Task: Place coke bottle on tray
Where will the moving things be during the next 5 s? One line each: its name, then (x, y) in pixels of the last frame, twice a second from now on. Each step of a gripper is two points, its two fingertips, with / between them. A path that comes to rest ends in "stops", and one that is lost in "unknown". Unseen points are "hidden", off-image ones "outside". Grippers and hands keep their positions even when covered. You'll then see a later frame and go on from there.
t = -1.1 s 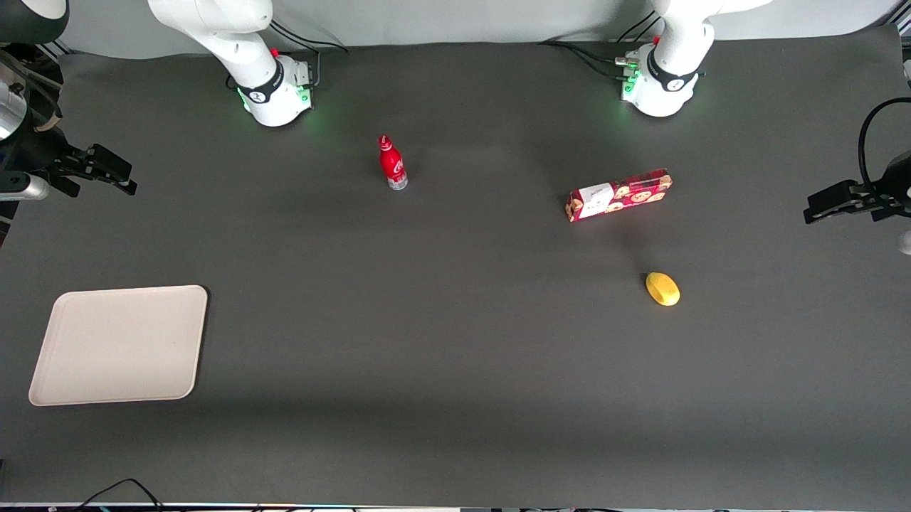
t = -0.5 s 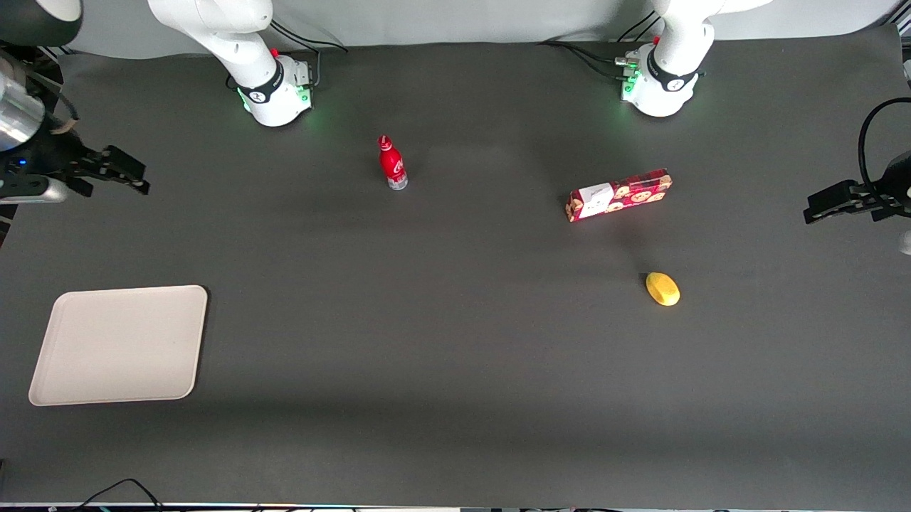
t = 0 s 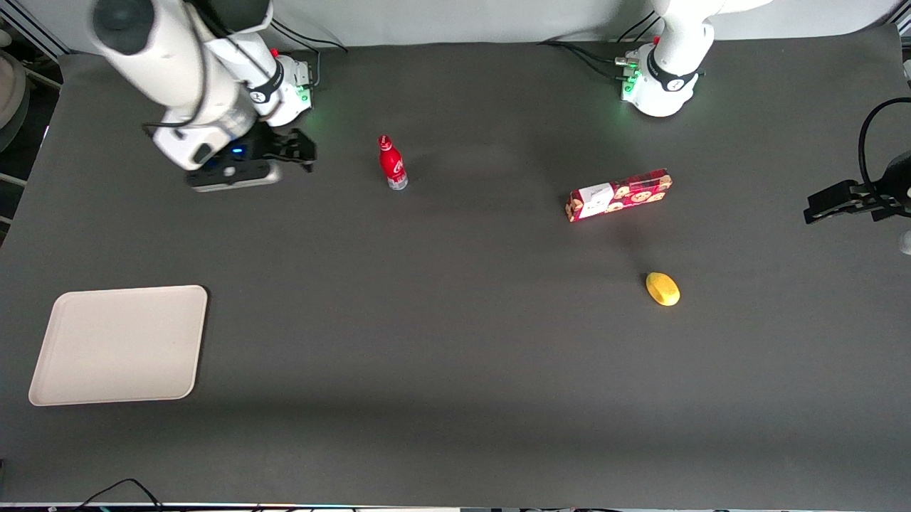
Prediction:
red coke bottle: (393, 165) (393, 165) (393, 165) (393, 165) (393, 165) (394, 165) (387, 166) (340, 176) (203, 214) (101, 249) (8, 284)
gripper: (262, 174)/(310, 168) (340, 145)/(382, 137) (358, 147)/(397, 141) (362, 145)/(400, 141) (368, 147)/(403, 144) (378, 149)/(397, 147) (381, 149)/(394, 148) (327, 159)/(340, 158) (172, 197)/(187, 193) (29, 241)/(46, 232) outside

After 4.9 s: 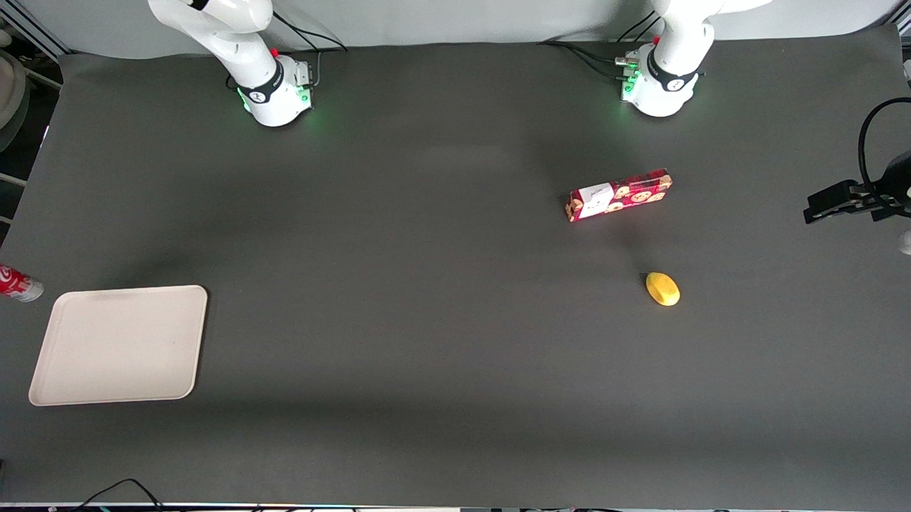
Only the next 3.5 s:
red coke bottle: (9, 280) (4, 311) (21, 326) (45, 333) stops
gripper: outside outside outside (10, 329)/(21, 317) (7, 330)/(22, 314) outside/(20, 306) outside/(5, 288) (29, 269)/(77, 255)

